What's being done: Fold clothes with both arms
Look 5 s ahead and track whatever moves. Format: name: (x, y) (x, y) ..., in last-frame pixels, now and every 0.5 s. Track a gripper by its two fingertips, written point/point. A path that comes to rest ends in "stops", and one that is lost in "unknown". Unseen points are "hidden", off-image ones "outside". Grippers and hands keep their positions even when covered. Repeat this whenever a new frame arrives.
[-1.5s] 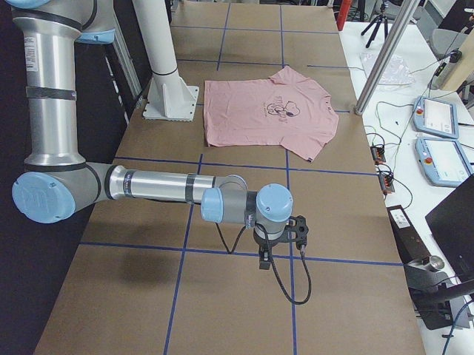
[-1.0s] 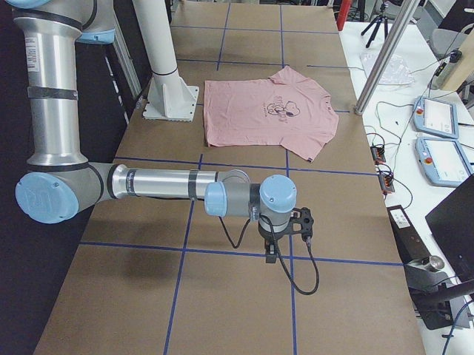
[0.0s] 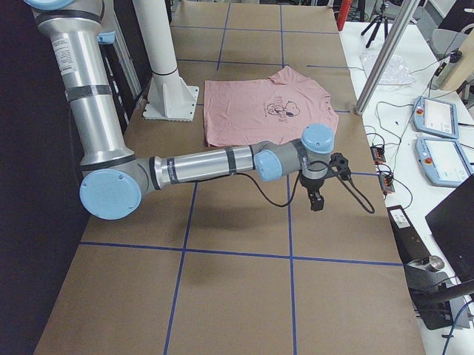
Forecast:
robot's left gripper: (297, 2)/(290, 8) (302, 11)/(297, 18) stops
robot's right gripper: (318, 166)/(326, 186) (314, 149)/(319, 165) (310, 148)/(314, 163) (309, 150)/(313, 165) (308, 154)/(313, 167) (308, 154)/(312, 166) (309, 157)/(311, 163) (310, 157)/(310, 157) (309, 136)/(309, 136) (305, 115)/(305, 115) (307, 108)/(308, 111)

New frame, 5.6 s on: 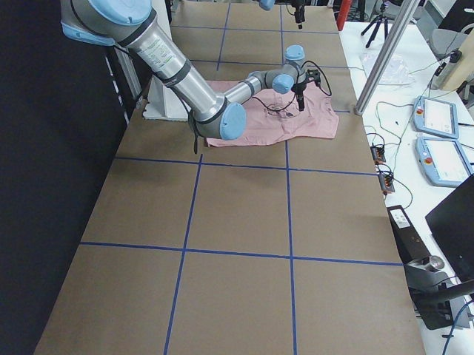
robot's left gripper: (302, 24)/(300, 31) (294, 49)/(295, 56) (285, 64)/(287, 72) (284, 66)/(286, 74) (284, 68)/(286, 74) (287, 72)/(287, 72) (290, 72)/(290, 72) (297, 87)/(297, 87) (300, 91)/(300, 91) (297, 91)/(300, 93) (284, 81)/(289, 86)
robot's right gripper: (299, 98)/(301, 111) (294, 105)/(294, 117) (295, 114)/(296, 128) (295, 114)/(296, 129) (295, 115)/(296, 129) (295, 116)/(296, 130) (295, 118)/(296, 132) (294, 119)/(295, 133) (294, 120)/(295, 134) (293, 120)/(294, 135) (286, 118)/(286, 132)

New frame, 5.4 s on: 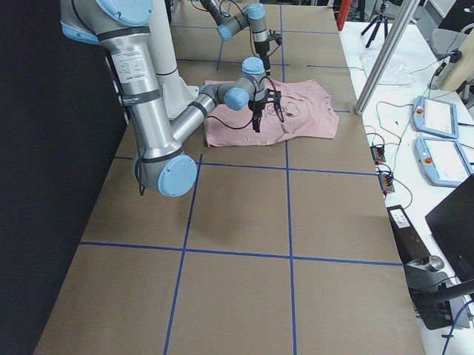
robot's left gripper: (265, 71)/(267, 77) (251, 64)/(253, 70) (250, 63)/(252, 70) (250, 63)/(252, 70) (250, 63)/(252, 70) (250, 63)/(252, 70) (250, 63)/(252, 70) (250, 63)/(252, 70) (236, 66)/(239, 72) (215, 71)/(218, 78) (208, 75)/(211, 82)
robot's right gripper: (260, 117)/(258, 132) (225, 127)/(222, 141) (212, 137)/(209, 151) (210, 136)/(206, 150) (210, 134)/(207, 148) (210, 137)/(207, 150) (210, 140)/(208, 145) (211, 141)/(210, 141) (213, 138)/(213, 138) stops

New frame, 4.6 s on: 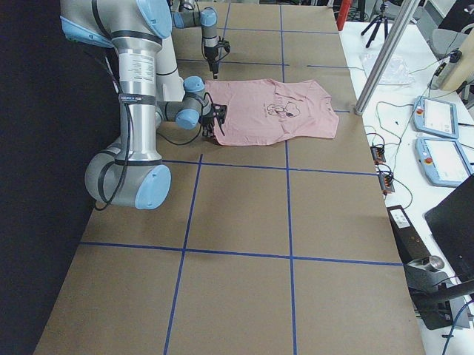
pink Snoopy T-shirt: (269, 112) (269, 112) (269, 112) (269, 112) (269, 112) (268, 110) (266, 109) (262, 108) (247, 106) (247, 107) (251, 109)
robot's left gripper: (212, 73)/(215, 80) (208, 76)/(211, 83) (208, 78)/(210, 86) (207, 79)/(209, 86) (207, 81)/(209, 86) (208, 83)/(208, 84) (208, 80)/(208, 80) (206, 67)/(206, 67) (196, 58)/(196, 58) (196, 57)/(196, 57) (213, 57)/(213, 57)
robot's right gripper: (213, 136)/(213, 137) (213, 136)/(213, 136) (213, 136)/(213, 136) (214, 135)/(214, 136) (214, 135)/(214, 136) (214, 135)/(214, 135) (214, 133)/(214, 133) (206, 127)/(206, 127) (183, 120)/(182, 120) (178, 116)/(178, 116) (208, 114)/(208, 115)

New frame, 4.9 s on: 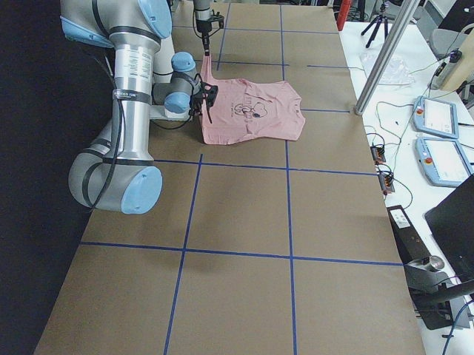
pink Snoopy T-shirt: (250, 109) (257, 109) (264, 109) (270, 109) (271, 110) stops
robot's left gripper: (207, 57)/(207, 57) (234, 58)/(234, 58) (262, 63)/(262, 63) (277, 66)/(277, 67) (282, 72)/(282, 72) (285, 74)/(285, 74) (286, 74)/(286, 74) (285, 69)/(287, 76) (282, 65)/(285, 73) stops
robot's right gripper: (200, 114)/(200, 115) (239, 118)/(239, 119) (275, 116)/(275, 117) (299, 121)/(299, 121) (305, 128)/(305, 128) (305, 128)/(305, 129) (304, 125)/(304, 128) (299, 118)/(300, 131) (275, 121)/(273, 136) (255, 129)/(253, 143) (251, 134)/(248, 148)

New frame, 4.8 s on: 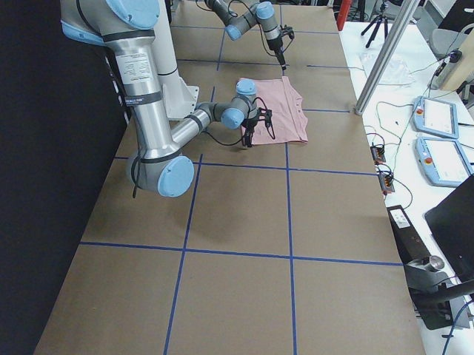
pink Snoopy T-shirt: (273, 112) (273, 112) (273, 112) (269, 113) (254, 118) (240, 122) (233, 124) stops
robot's left gripper: (280, 64)/(283, 71) (280, 64)/(283, 71) (280, 63)/(283, 71) (280, 63)/(283, 71) (278, 60)/(282, 67) (277, 60)/(280, 67) (266, 67)/(269, 75) (239, 77)/(245, 85) (231, 84)/(237, 92) (232, 84)/(238, 91) (234, 87)/(236, 90)
robot's right gripper: (252, 133)/(250, 146) (249, 134)/(247, 148) (248, 137)/(247, 147) (245, 142)/(245, 143) (219, 141)/(219, 141) (181, 133)/(181, 134) (188, 116)/(185, 129) (216, 104)/(212, 120) (226, 104)/(221, 120) stops

